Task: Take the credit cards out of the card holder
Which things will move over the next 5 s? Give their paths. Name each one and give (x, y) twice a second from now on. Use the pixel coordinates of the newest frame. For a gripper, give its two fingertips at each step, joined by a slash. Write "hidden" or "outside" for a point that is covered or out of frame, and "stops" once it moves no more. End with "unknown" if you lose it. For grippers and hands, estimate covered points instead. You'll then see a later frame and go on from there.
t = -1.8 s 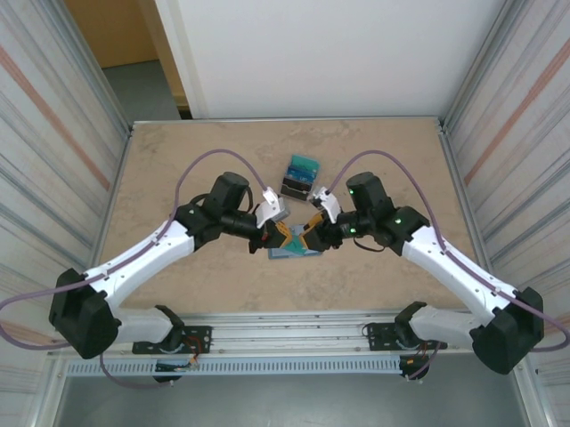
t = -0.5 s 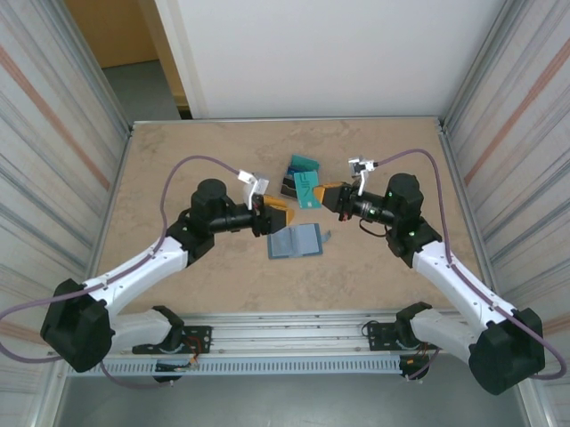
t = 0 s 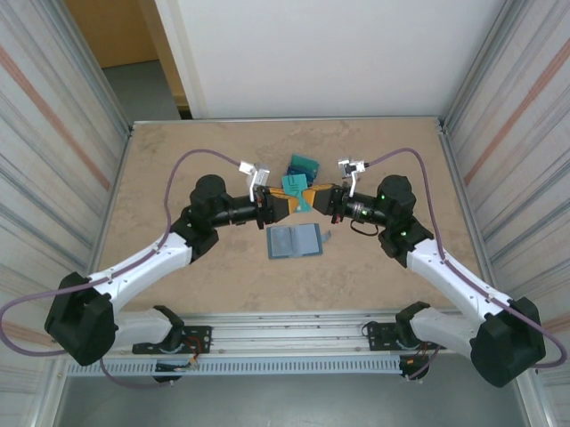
teal credit card: (297, 193) (292, 183) (295, 167) (303, 166) (305, 167) (305, 168) (301, 167) (295, 179) (295, 187) (302, 184) (320, 164)
robot's left gripper: (296, 193)/(298, 197) (292, 185)/(292, 185) (291, 167)/(291, 167) (294, 158)/(294, 158) (297, 155)/(297, 155) (299, 154)/(299, 154) (291, 155)/(291, 155) (285, 179)/(285, 179) (287, 192)/(287, 192) (290, 188)/(288, 201) (269, 150)/(283, 167)
robot's right gripper: (304, 192)/(304, 192) (303, 196)/(310, 191) (328, 192)/(346, 191) (336, 192)/(356, 193) (340, 190)/(361, 191) (346, 192)/(363, 193) (340, 187)/(355, 182) (305, 198)/(316, 183) (292, 196)/(298, 183) (295, 197)/(295, 196) (329, 166)/(329, 166)

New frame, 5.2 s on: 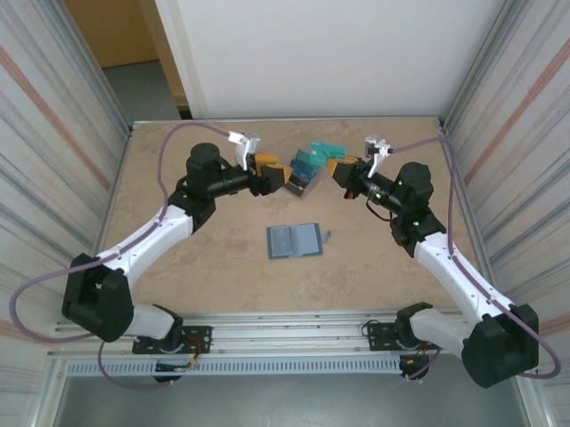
teal credit card: (328, 154) (317, 160) (307, 166) (296, 181) (296, 186) (298, 187) (302, 171) (307, 155) (307, 158) (308, 161) (307, 165)
robot's left gripper: (278, 155)/(290, 165) (297, 156)/(301, 163) (302, 169)/(302, 170) (285, 183)/(285, 183) (288, 195)/(288, 196) (284, 175)/(290, 200) (248, 171)/(274, 189) (229, 179)/(259, 192) (226, 178)/(256, 190) stops
robot's right gripper: (329, 159)/(330, 159) (316, 164)/(316, 163) (309, 172)/(313, 166) (319, 169)/(325, 157) (296, 190)/(300, 179) (303, 176)/(303, 176) (306, 154)/(306, 154) (305, 145)/(306, 144) (306, 150)/(306, 150) (307, 156)/(307, 155) (304, 165)/(304, 165)

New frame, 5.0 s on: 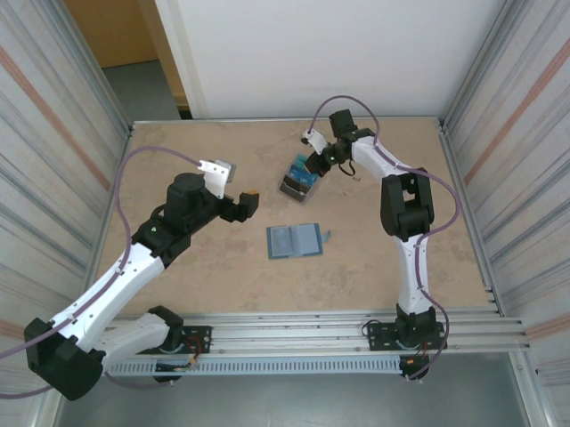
robot's left gripper: (223, 175)/(255, 187) (223, 174)/(254, 186) (220, 173)/(252, 185) (196, 186)/(230, 185) (176, 216)/(208, 205) (177, 217)/(208, 205) (179, 217)/(210, 206) (181, 218)/(212, 207) (185, 215)/(216, 205) (212, 217)/(244, 215) (234, 226)/(265, 228)
robot's right gripper: (304, 165)/(304, 165) (302, 175)/(305, 170) (295, 161)/(300, 154) (285, 203)/(295, 196) (270, 240)/(287, 231) (271, 248)/(287, 239) (272, 248)/(284, 242) (280, 245)/(293, 238) (296, 236)/(307, 231) (313, 237)/(322, 234) (310, 220)/(319, 220)

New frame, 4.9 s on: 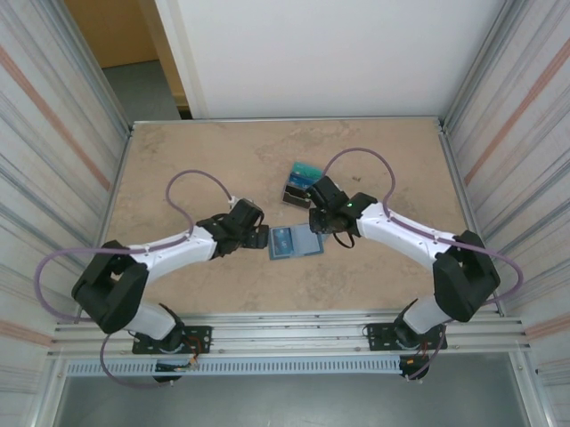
robot's right gripper: (313, 221)/(323, 221) (299, 228)/(304, 228) (289, 236)/(295, 237) (288, 239)/(293, 240) (287, 240)/(290, 241) (284, 241)/(288, 242) (282, 238)/(286, 240) (287, 236)/(290, 238) (286, 232)/(287, 233) (291, 233)/(291, 233) (295, 234)/(295, 234)

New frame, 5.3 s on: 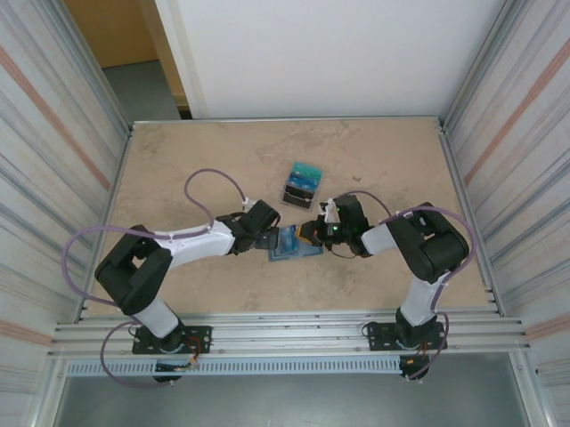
blue credit card: (288, 239) (289, 240) (289, 240) (295, 237) (301, 235) (304, 222) (304, 196) (303, 177) (303, 172) (302, 177) (303, 181)
robot's left gripper: (242, 228)/(272, 230) (250, 228)/(280, 232) (252, 226)/(281, 231) (251, 227)/(281, 231) (248, 226)/(277, 230) (243, 226)/(273, 231) (240, 223)/(271, 226) (232, 224)/(264, 226) (229, 225)/(261, 226) (226, 225)/(258, 227) (224, 225)/(256, 227)
robot's right gripper: (295, 233)/(295, 234) (294, 234)/(295, 235) (291, 236)/(292, 237) (295, 235)/(295, 236) (302, 234)/(302, 235) (310, 215)/(310, 215) (311, 184)/(312, 183) (306, 176)/(306, 176) (302, 167)/(302, 166) (302, 174)/(303, 174) (302, 172)/(303, 172)

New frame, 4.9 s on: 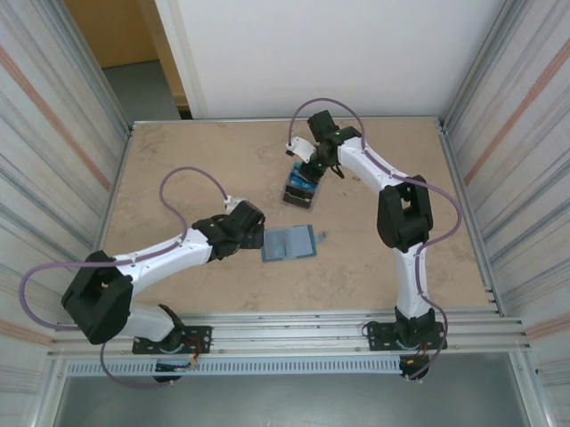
robot's left gripper: (224, 225)/(256, 226) (224, 225)/(256, 227) (222, 222)/(254, 222) (207, 222)/(240, 218) (199, 224)/(232, 219) (192, 227)/(226, 220) (172, 232)/(205, 221) (169, 235)/(202, 223) (169, 236)/(202, 224) (173, 236)/(206, 226) (177, 235)/(209, 226)
robot's right gripper: (302, 172)/(303, 171) (302, 179)/(305, 174) (300, 180)/(305, 174) (288, 205)/(298, 193) (287, 210)/(313, 189) (268, 228)/(292, 207) (259, 248)/(278, 233) (263, 253)/(281, 241) (263, 251)/(278, 241) (268, 245)/(280, 239) (278, 238)/(291, 232)

